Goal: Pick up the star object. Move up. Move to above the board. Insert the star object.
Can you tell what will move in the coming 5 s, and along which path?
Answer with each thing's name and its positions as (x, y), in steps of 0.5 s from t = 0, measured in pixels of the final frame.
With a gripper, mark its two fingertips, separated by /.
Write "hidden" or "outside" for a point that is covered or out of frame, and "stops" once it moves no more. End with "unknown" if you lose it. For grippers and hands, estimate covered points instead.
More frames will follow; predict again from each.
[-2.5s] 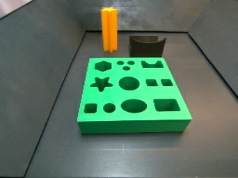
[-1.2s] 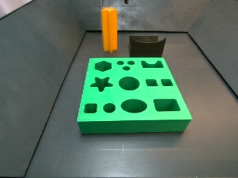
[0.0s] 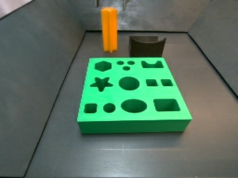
orange star peg: (109, 30) (109, 30) (109, 30) (109, 30) (108, 30) (108, 29) (106, 27) (107, 22) (104, 12) (98, 5) (99, 3)
gripper: (124, 10)/(100, 8) (123, 11)/(99, 10) (121, 14)/(100, 16) (118, 22)/(102, 26) (114, 23)/(107, 25) (114, 23)/(107, 25) (113, 21)/(106, 23) (113, 15)/(106, 17) (112, 2)/(104, 4) outside outside

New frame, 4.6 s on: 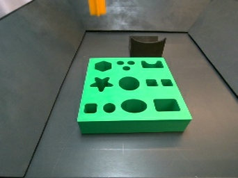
orange star peg: (97, 4) (99, 3) (105, 4) (111, 5) (115, 6) (114, 6) (112, 8) (111, 14) (109, 23) (108, 31) (106, 39)
gripper: outside outside outside outside outside outside outside outside outside (116, 25)/(98, 22) (112, 36)/(96, 31)

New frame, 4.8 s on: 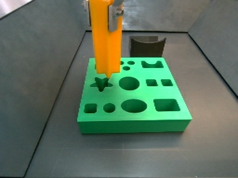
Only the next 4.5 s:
orange star peg: (107, 36) (105, 43) (103, 49) (102, 52) (101, 53) (101, 53) (99, 54) (98, 54) (100, 62) (102, 72)
gripper: (113, 31)/(96, 27) (111, 37)/(96, 32) (108, 47)/(93, 41) (107, 49)/(92, 43) (106, 50)/(92, 44) (106, 50)/(91, 45) (103, 52)/(89, 46) (102, 52)/(89, 46) (105, 59)/(92, 53) (108, 68)/(95, 62)

